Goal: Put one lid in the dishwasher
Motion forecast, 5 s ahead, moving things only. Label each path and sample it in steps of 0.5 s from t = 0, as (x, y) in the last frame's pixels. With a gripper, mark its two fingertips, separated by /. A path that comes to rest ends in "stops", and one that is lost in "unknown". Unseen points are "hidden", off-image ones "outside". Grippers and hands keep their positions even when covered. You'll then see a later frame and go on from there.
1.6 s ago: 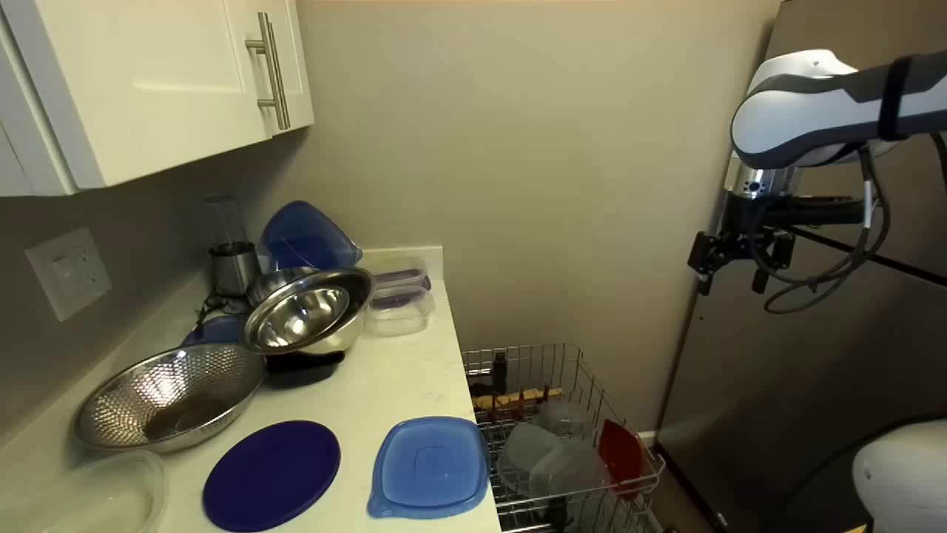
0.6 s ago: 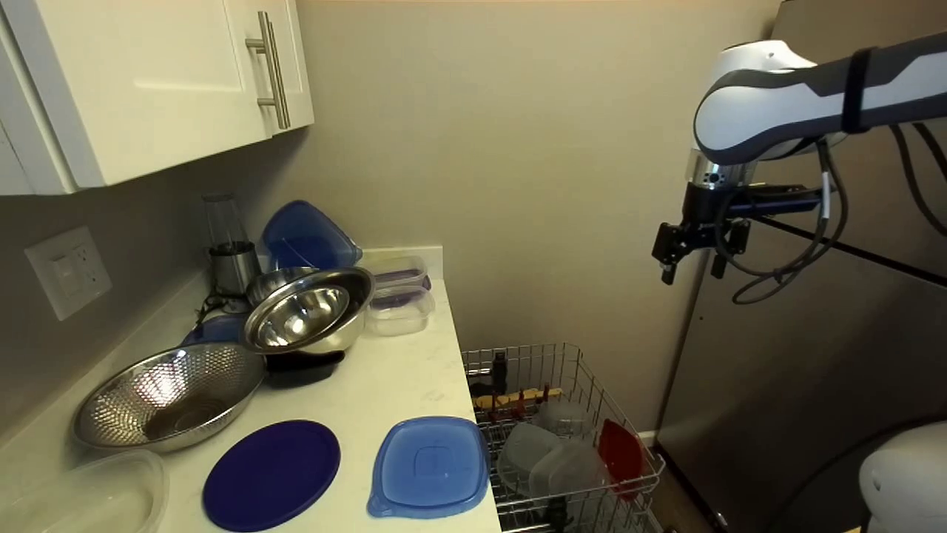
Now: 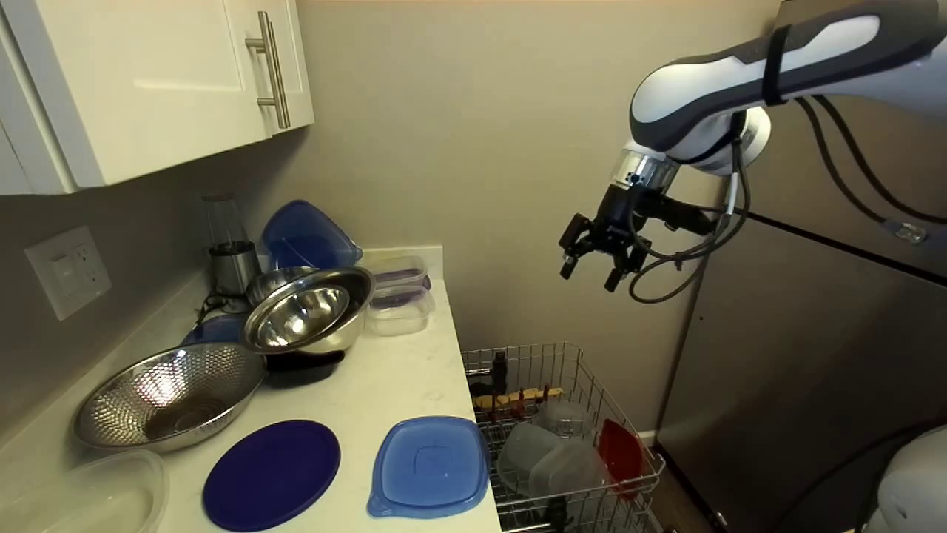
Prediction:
gripper: (609, 290)/(567, 279) (553, 310)/(517, 291) (545, 311)/(510, 292) (539, 321)/(505, 301) (521, 369)/(490, 345) (506, 399)/(476, 372) (506, 424)/(475, 397) (510, 433)/(479, 407) (505, 432)/(474, 407) (502, 430)/(472, 406) (497, 434)/(466, 410)

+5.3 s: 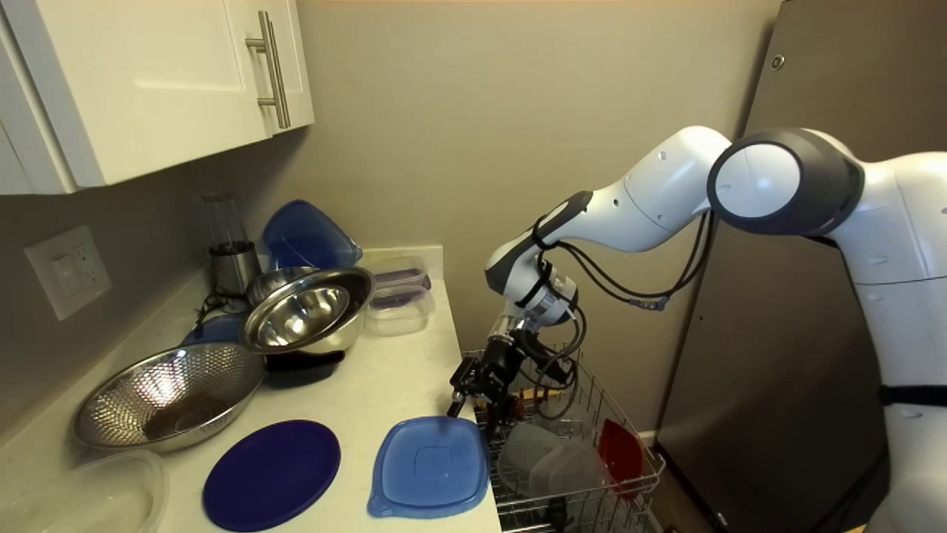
light blue square lid: (431, 466) (431, 466) (432, 466) (441, 459) (446, 429) (461, 413) (494, 392) (519, 381) (530, 394) (537, 416) (541, 428)
gripper: (485, 443)/(454, 419) (482, 452)/(450, 427) (483, 453)/(458, 436) (482, 443)/(473, 436) (482, 408)/(480, 406) (492, 398)/(490, 396) (530, 375)/(527, 374) (553, 361)/(551, 360) (564, 353)/(561, 353) (559, 384)/(556, 385) (553, 402)/(550, 402)

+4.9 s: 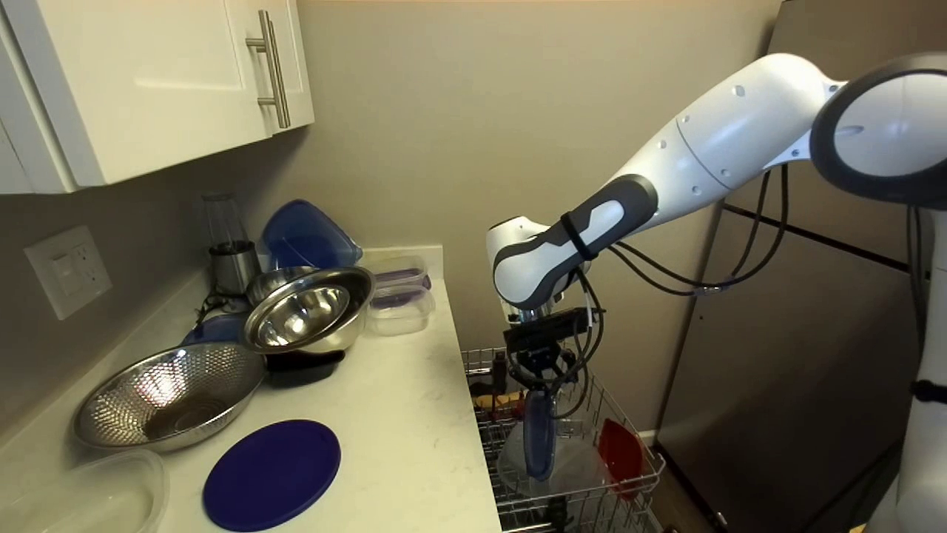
light blue square lid: (539, 434) (547, 412) (556, 391) (559, 382) (558, 381) (566, 376) (577, 370) (587, 368) stops
gripper: (554, 403)/(552, 404) (553, 377)/(551, 377) (562, 359)/(560, 360) (568, 360)/(567, 361) (568, 360)/(566, 360) (566, 353)/(564, 353) (590, 352)/(588, 353) (601, 347)/(599, 348) stops

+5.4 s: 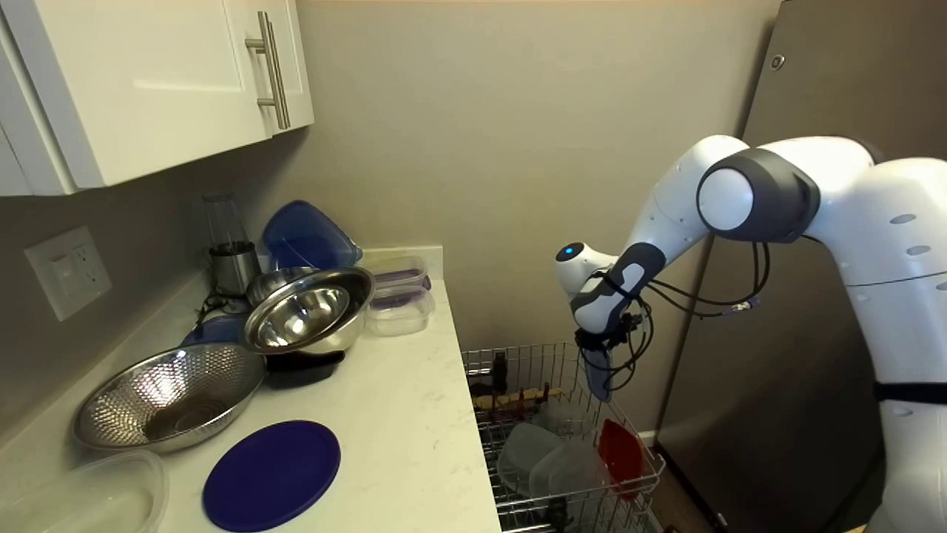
light blue square lid: (598, 372) (591, 383) (586, 380) (584, 370) (586, 360) (588, 363) (591, 366) (588, 356) (581, 358) (581, 367) (584, 376)
gripper: (608, 354)/(607, 355) (602, 368)/(601, 368) (597, 368)/(596, 368) (593, 344)/(592, 345) (595, 342)/(593, 342) (598, 360)/(597, 361) (601, 361)/(599, 362) (598, 336)/(597, 337) (591, 346)/(590, 347) (593, 354)/(591, 354) (595, 363)/(594, 363)

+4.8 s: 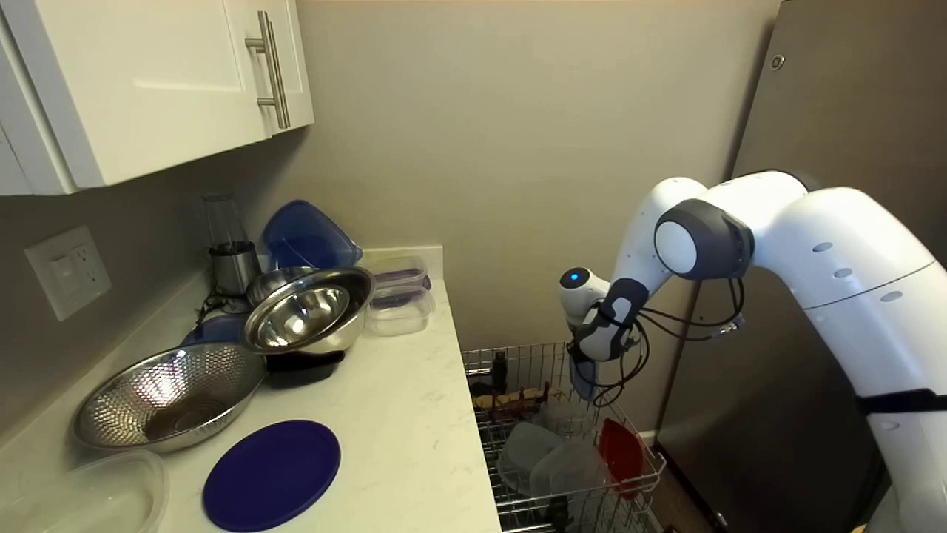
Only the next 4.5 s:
light blue square lid: (583, 373) (584, 381) (583, 391) stops
gripper: (594, 360)/(593, 360) (596, 367)/(595, 368) (595, 379)/(593, 380) (592, 383)/(591, 384) (599, 385)/(598, 385) (603, 387)/(601, 387) (610, 381)/(597, 384) (622, 368)/(596, 375) (612, 362)/(583, 370) (614, 362)/(586, 368)

